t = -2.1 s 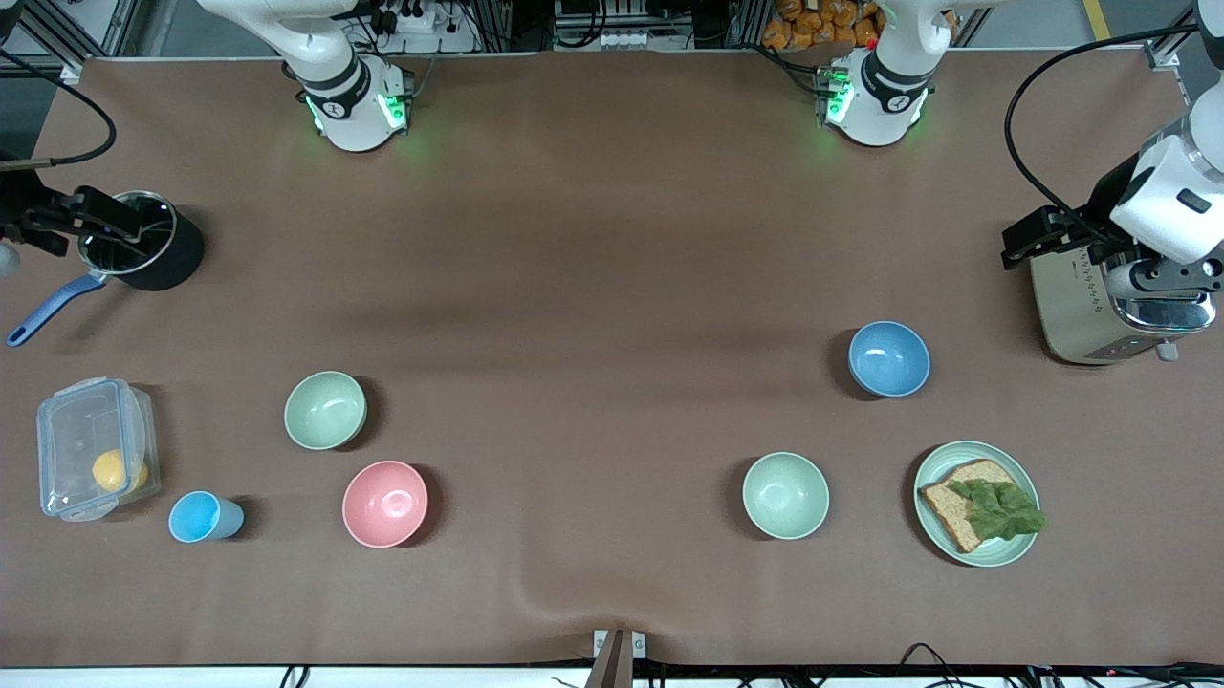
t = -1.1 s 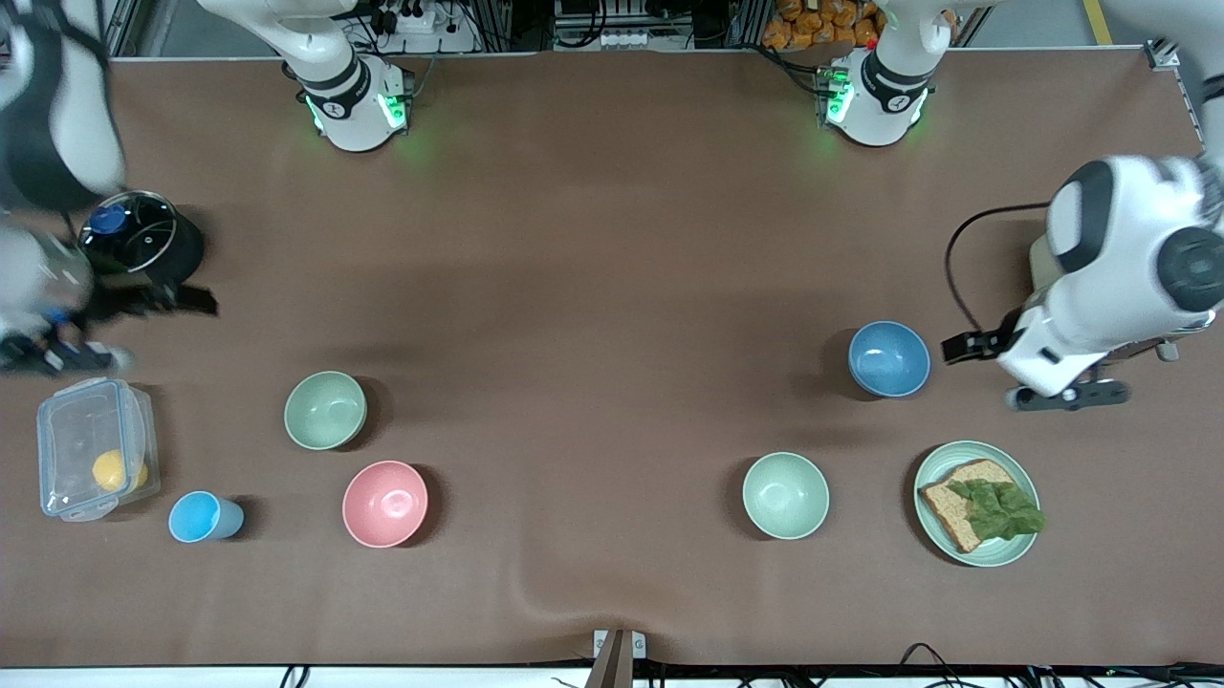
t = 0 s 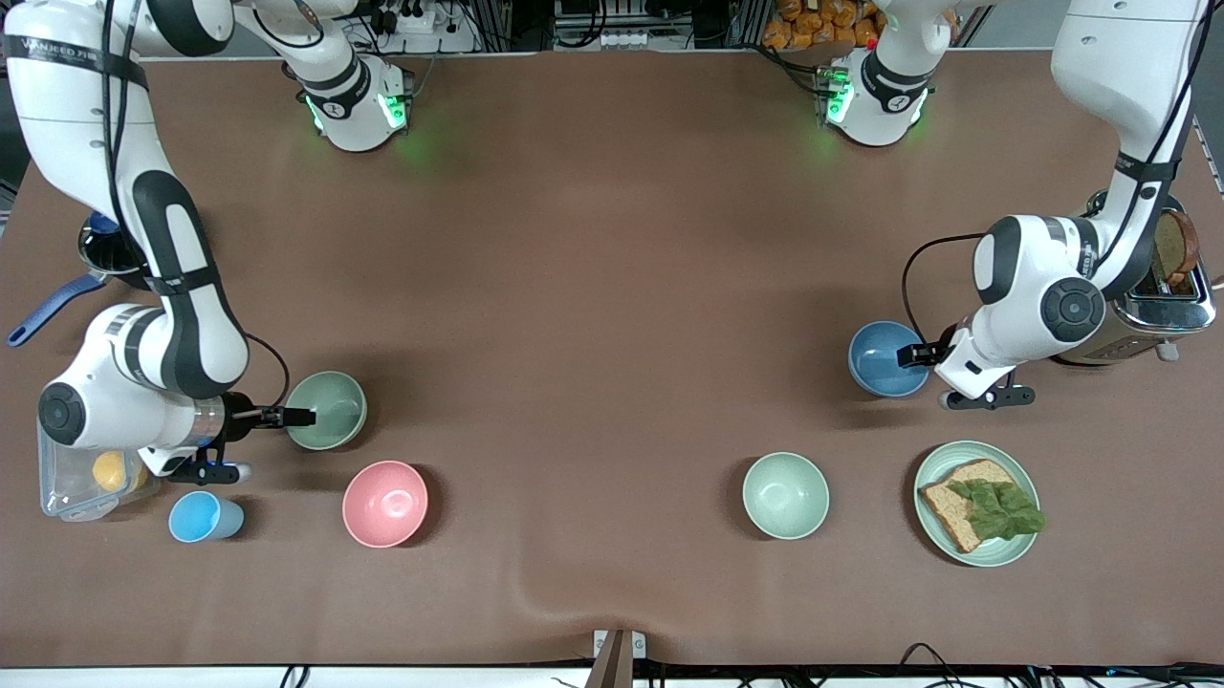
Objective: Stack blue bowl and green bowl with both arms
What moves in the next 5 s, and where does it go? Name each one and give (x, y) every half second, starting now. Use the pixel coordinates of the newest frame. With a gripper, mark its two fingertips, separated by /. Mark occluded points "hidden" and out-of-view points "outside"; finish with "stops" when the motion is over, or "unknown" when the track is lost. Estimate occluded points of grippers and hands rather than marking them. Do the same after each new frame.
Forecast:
green bowl: (325, 411) (334, 417) (357, 412) (468, 390) (587, 370) (606, 371) (587, 378) stops
blue bowl: (889, 359) (889, 359) (888, 362) (883, 373) (876, 364) (853, 353) (822, 348) (814, 348) (794, 348) (758, 352) (694, 355)
robot's left gripper: (906, 364)/(950, 360) (911, 363)/(939, 360) (919, 362)/(928, 361) (924, 374)/(926, 374) (918, 364)/(921, 364) (896, 356)/(899, 356) (866, 350)/(869, 350) (857, 349)/(860, 349) (838, 349)/(840, 349) (799, 350)/(801, 350) (730, 350)/(733, 350)
robot's right gripper: (271, 420)/(313, 420) (299, 422)/(308, 422) (327, 420)/(330, 419) (428, 394)/(430, 394) (565, 362)/(568, 363) (571, 364)/(573, 365) (559, 359)/(567, 365) (522, 348)/(552, 384) (516, 375)/(527, 424) stops

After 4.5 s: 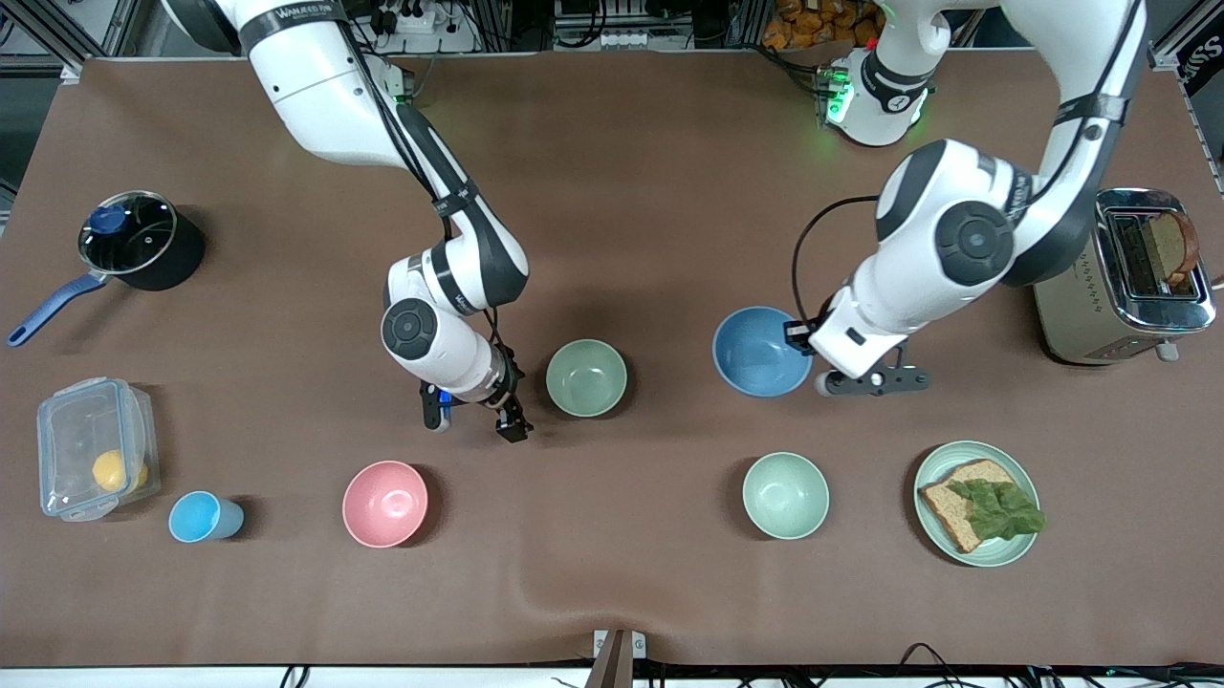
blue bowl: (763, 352) (699, 354) (635, 363) (599, 369) (588, 372) stops
robot's left gripper: (803, 351)/(805, 351) (736, 350)/(739, 350) (672, 353)/(675, 353) (631, 358)/(634, 357) (624, 361)/(626, 361) (622, 361)/(624, 360) (621, 360)/(623, 360) (602, 366)/(631, 356) (627, 396)/(679, 375) (819, 354)/(884, 333) (918, 308)/(993, 298)
robot's right gripper: (522, 380)/(530, 428) (523, 379)/(530, 428) (523, 378)/(530, 427) (523, 382)/(530, 429) (523, 382)/(530, 430) (523, 382)/(530, 430) (523, 382)/(530, 430) (523, 382)/(530, 430) (519, 382)/(529, 429) (451, 378)/(472, 425) (344, 369)/(380, 406)

